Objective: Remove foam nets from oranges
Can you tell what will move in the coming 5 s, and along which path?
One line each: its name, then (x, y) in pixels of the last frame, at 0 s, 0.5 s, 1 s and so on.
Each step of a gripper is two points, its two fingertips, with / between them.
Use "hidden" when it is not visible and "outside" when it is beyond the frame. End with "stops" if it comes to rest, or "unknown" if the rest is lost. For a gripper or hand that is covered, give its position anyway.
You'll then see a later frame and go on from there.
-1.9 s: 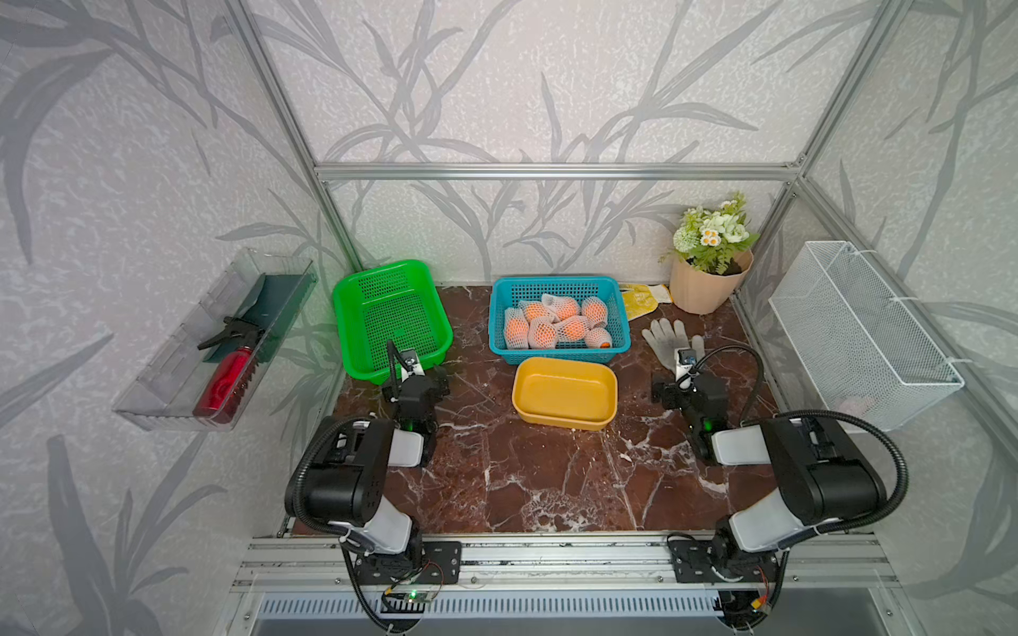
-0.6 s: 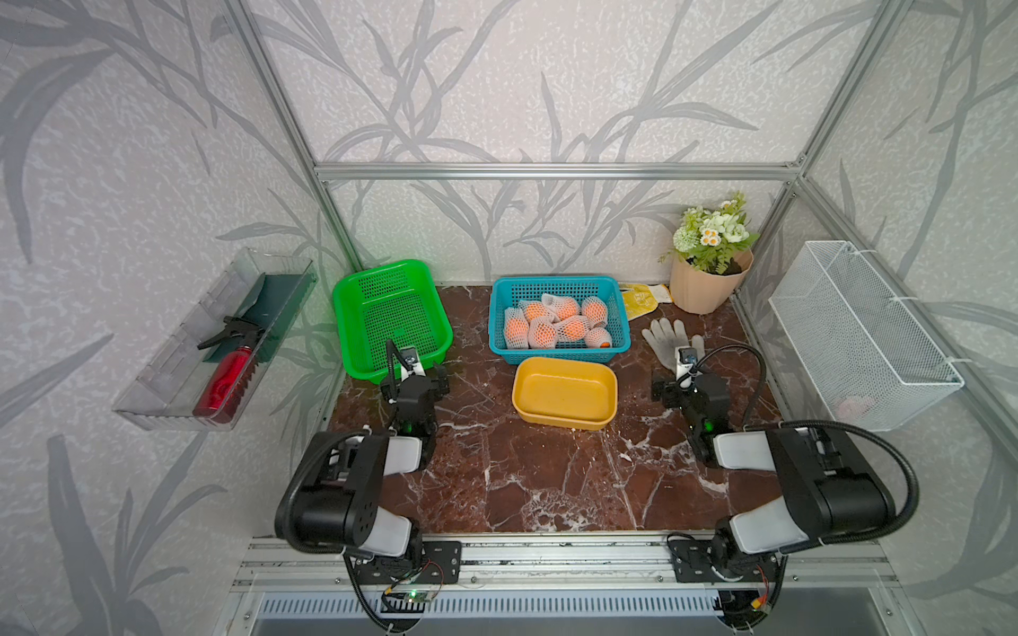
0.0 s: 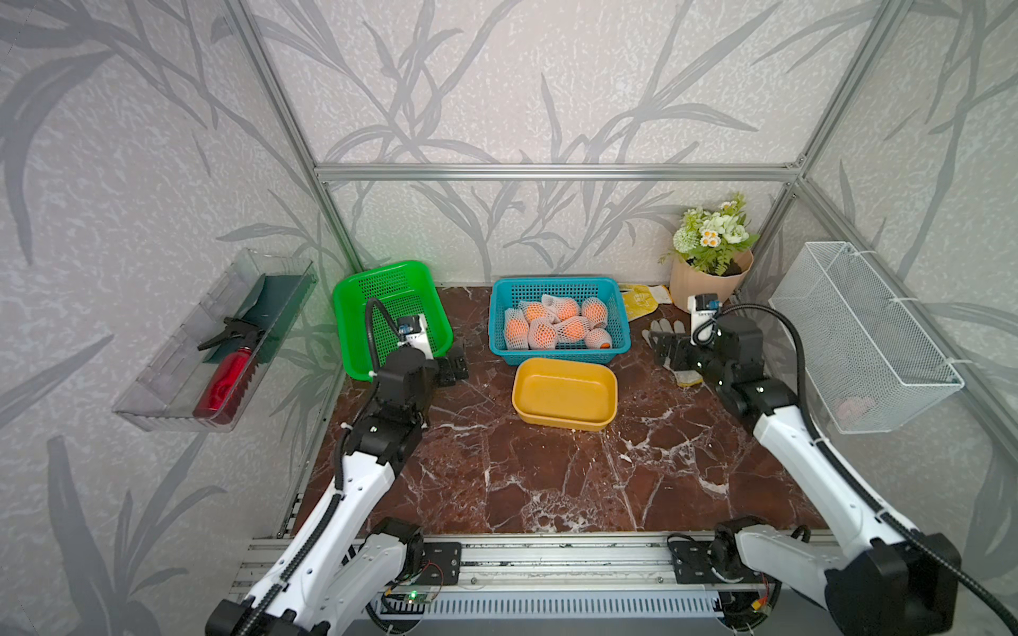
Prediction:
orange: (573, 329) (573, 329) (573, 329) (573, 332) (575, 337) (577, 336) (605, 333) (665, 369) (665, 440) (657, 450) (655, 449)
white foam net: (571, 329) (571, 329) (571, 329) (573, 332) (574, 337) (576, 336) (602, 330) (664, 370) (665, 440) (657, 450) (655, 449)
robot's left gripper: (420, 346)/(464, 341) (479, 368)/(519, 372) (476, 376)/(516, 382) (475, 379)/(515, 385) (473, 380)/(514, 385) (471, 380)/(512, 385) (470, 366)/(510, 370) (505, 368)/(543, 369) (549, 386)/(588, 392) (561, 401)/(600, 410) (569, 406)/(606, 417)
robot's right gripper: (648, 333)/(688, 332) (571, 329)/(606, 322) (567, 334)/(600, 320) (579, 347)/(610, 331) (582, 359)/(609, 344) (588, 354)/(606, 345) (599, 324)/(619, 316) (640, 354)/(663, 350) (647, 434)/(672, 438) (641, 433)/(675, 444) (650, 417)/(684, 436)

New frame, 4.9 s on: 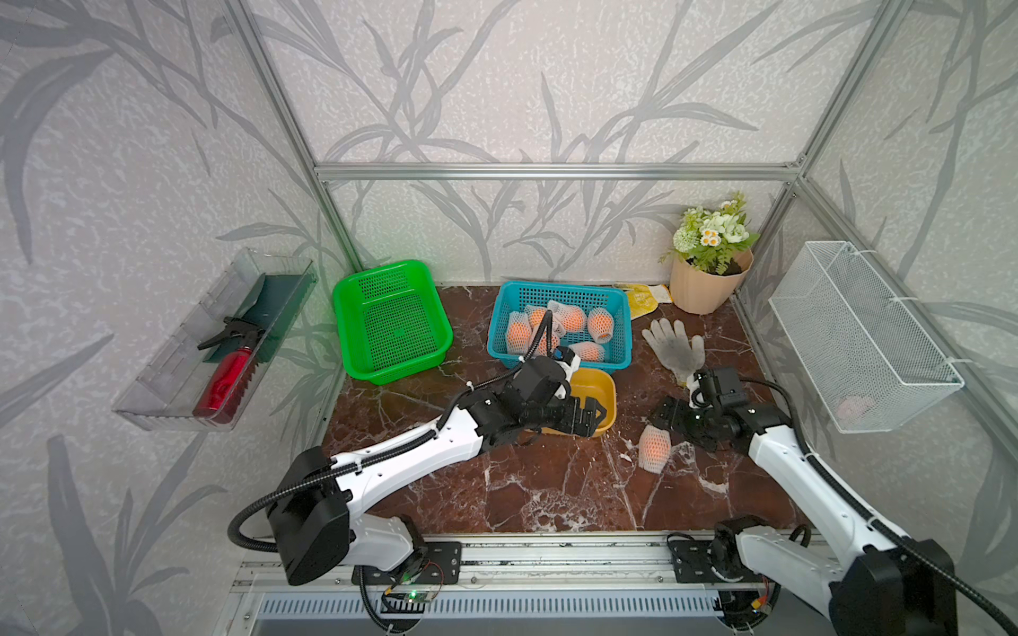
orange: (655, 448) (653, 451) (651, 453) (647, 429) (645, 440) (644, 448) (643, 450) (643, 451) (643, 453) (644, 454) (649, 460)
white foam net: (655, 448) (653, 451) (651, 453) (647, 429) (644, 440) (643, 448) (643, 450) (643, 451) (643, 453) (644, 454) (649, 460)
robot's left gripper: (567, 404)/(604, 414) (574, 408)/(611, 421) (576, 410)/(612, 424) (601, 408)/(634, 422) (619, 423)/(649, 436) (617, 422)/(647, 433) (619, 423)/(643, 432) (624, 410)/(647, 411) (623, 424)/(635, 424) (630, 433)/(637, 433) (635, 447)/(641, 447)
robot's right gripper: (649, 416)/(684, 433) (642, 424)/(668, 440) (651, 430)/(658, 433) (657, 415)/(658, 415) (654, 422)/(655, 422) (639, 431)/(651, 435) (644, 439)/(645, 439) (646, 437)/(647, 437) (641, 448)/(643, 448) (639, 450)/(650, 452) (639, 446)/(657, 451)

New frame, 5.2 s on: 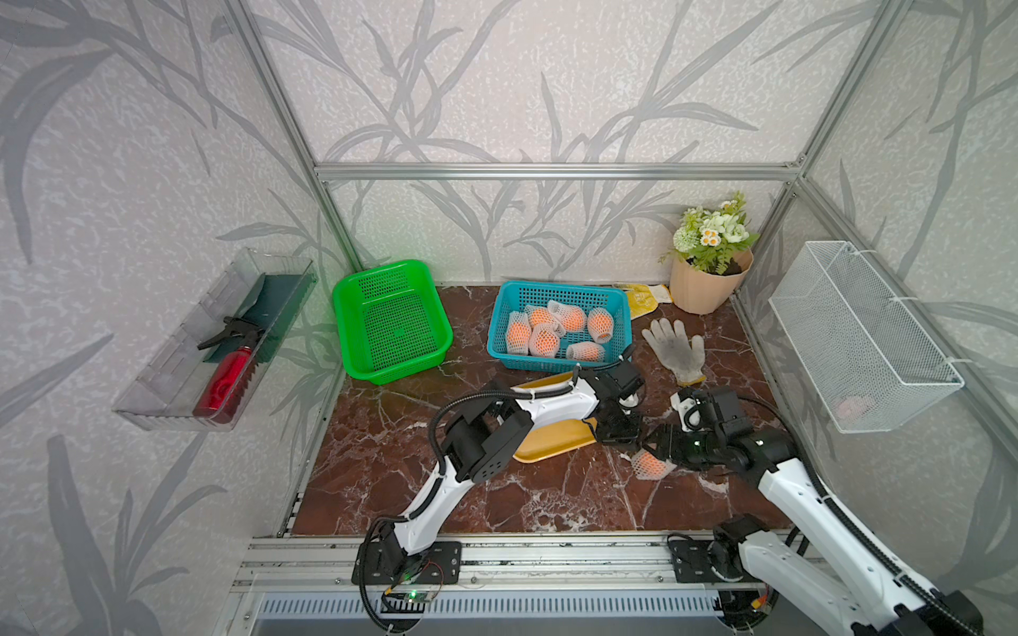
orange: (652, 463) (653, 462) (659, 462) (670, 467) (675, 473) (676, 474) (676, 474) (677, 476) (678, 477) (668, 468) (637, 453)
white foam net: (652, 463) (653, 462) (659, 462) (669, 467) (673, 473) (674, 474) (675, 474) (676, 476) (678, 477) (668, 468) (637, 453)
yellow tray: (552, 417) (549, 414) (546, 412) (547, 412) (549, 413) (546, 413) (545, 413) (548, 413) (550, 413) (546, 413) (527, 410)
robot's left gripper: (634, 449)/(640, 448) (630, 441)/(637, 441) (634, 419)/(642, 418) (652, 440)/(660, 440) (653, 449)/(660, 449) (642, 459)/(656, 459) (654, 458)/(670, 457) (658, 462)/(674, 461) (670, 465)/(674, 464) (641, 460)/(642, 459) (623, 452)/(623, 452)
robot's right gripper: (643, 444)/(664, 451) (648, 440)/(668, 449) (653, 437)/(671, 449) (676, 437)/(693, 450) (699, 451)/(716, 465) (691, 457)/(706, 471) (689, 454)/(703, 467) (689, 453)/(703, 467) (689, 453)/(703, 466) (687, 449)/(701, 463) (672, 436)/(680, 445)

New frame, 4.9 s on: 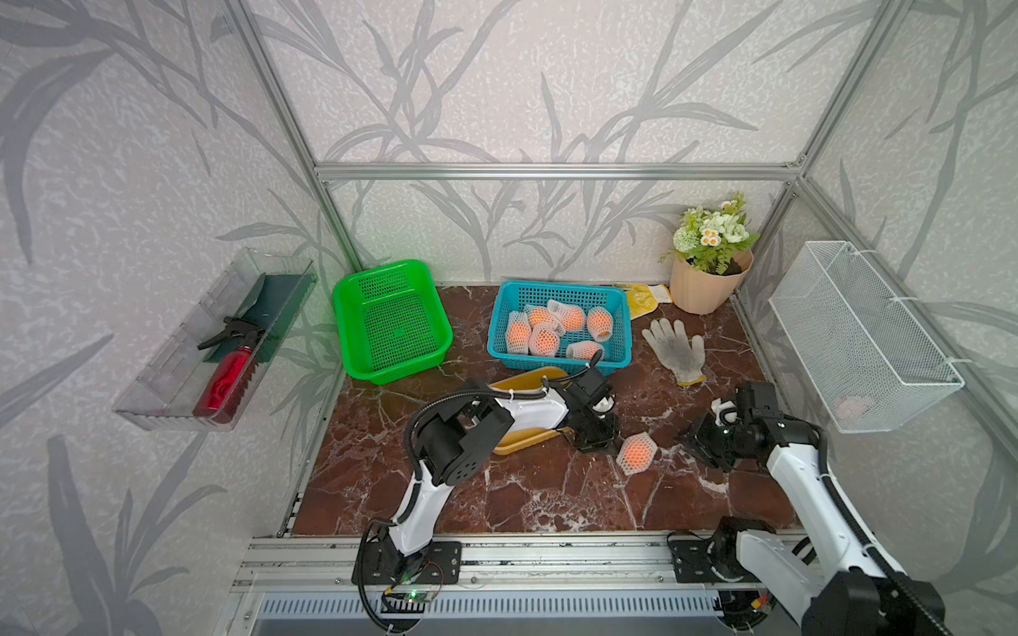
robot's right gripper: (675, 437)/(685, 448) (664, 440)/(665, 441) (660, 438)/(661, 439) (653, 434)/(654, 435) (650, 446)/(651, 447) (639, 457)/(644, 464) (632, 465)/(641, 476) (624, 464)/(638, 479) (618, 462)/(633, 479) (623, 465)/(636, 478) (645, 459)/(660, 472)

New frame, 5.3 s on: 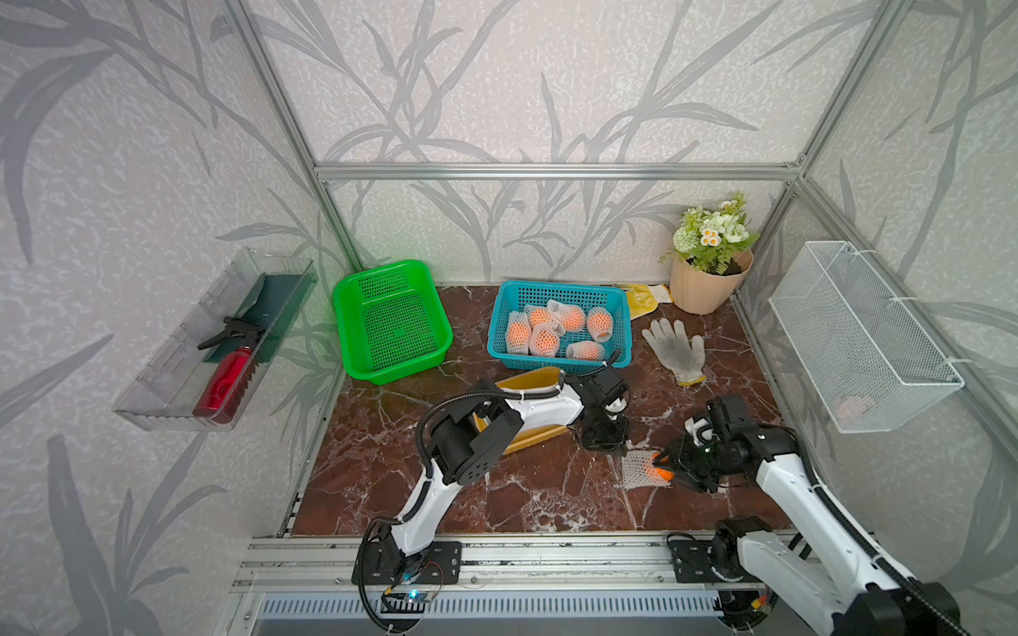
orange: (660, 467) (674, 464) (677, 454) (678, 446) (672, 448) (665, 446) (652, 442) (635, 432) (619, 421) (608, 417) (605, 418)
white foam net: (644, 467) (641, 464) (635, 452) (630, 439) (618, 422) (546, 400) (517, 418) stops
robot's left gripper: (624, 453)/(625, 453) (624, 452)/(625, 452) (629, 435)/(630, 435) (614, 427)/(615, 427) (609, 408)/(610, 408) (527, 397)/(528, 397) (496, 405)/(524, 404) (548, 376)/(576, 384) (578, 385)/(600, 411) (595, 398)/(612, 430) (599, 412)/(607, 430)
robot's right gripper: (654, 464)/(669, 476) (666, 460)/(682, 472) (675, 451)/(692, 462) (671, 440)/(687, 451) (666, 444)/(682, 456) (661, 443)/(676, 454) (647, 440)/(662, 451) (625, 412)/(636, 422) (610, 411)/(620, 421) (604, 415)/(614, 425) (599, 416)/(608, 427)

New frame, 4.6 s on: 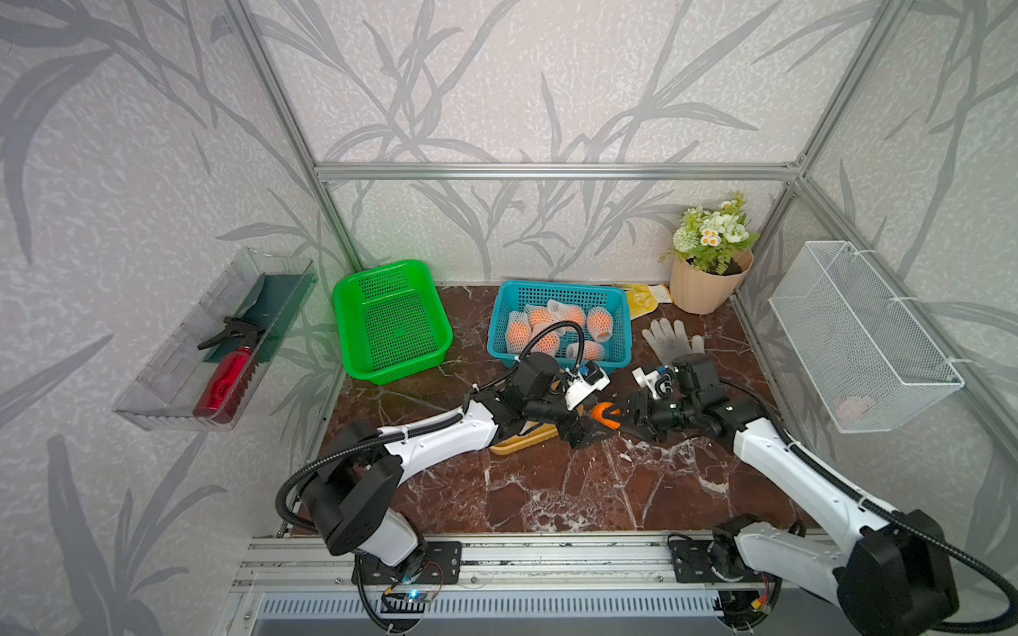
orange: (606, 417) (604, 418) (555, 370) hidden (428, 348) (434, 355) (442, 362) (444, 361) hidden hidden hidden
orange in foam net: (587, 351) (587, 351) (587, 351) (587, 351) (587, 351) (587, 351) (587, 351) (587, 351) (588, 351) (591, 344) (615, 354)
robot's left gripper: (597, 402)/(613, 435) (599, 413)/(607, 430) (547, 366)/(560, 377) (413, 324)/(432, 323) (414, 339)/(431, 338) (435, 363)/(451, 361) (408, 333)/(449, 324) (470, 357)/(512, 364) (456, 370)/(499, 382) (461, 370)/(503, 384) (495, 357)/(532, 372)
robot's right gripper: (603, 415)/(612, 425) (599, 416)/(607, 427) (599, 394)/(619, 413) (602, 398)/(625, 416) (604, 403)/(629, 421) (604, 393)/(635, 410) (585, 354)/(620, 363) (570, 347)/(606, 346) (567, 354)/(601, 351) (576, 353)/(598, 351) (595, 327)/(618, 328)

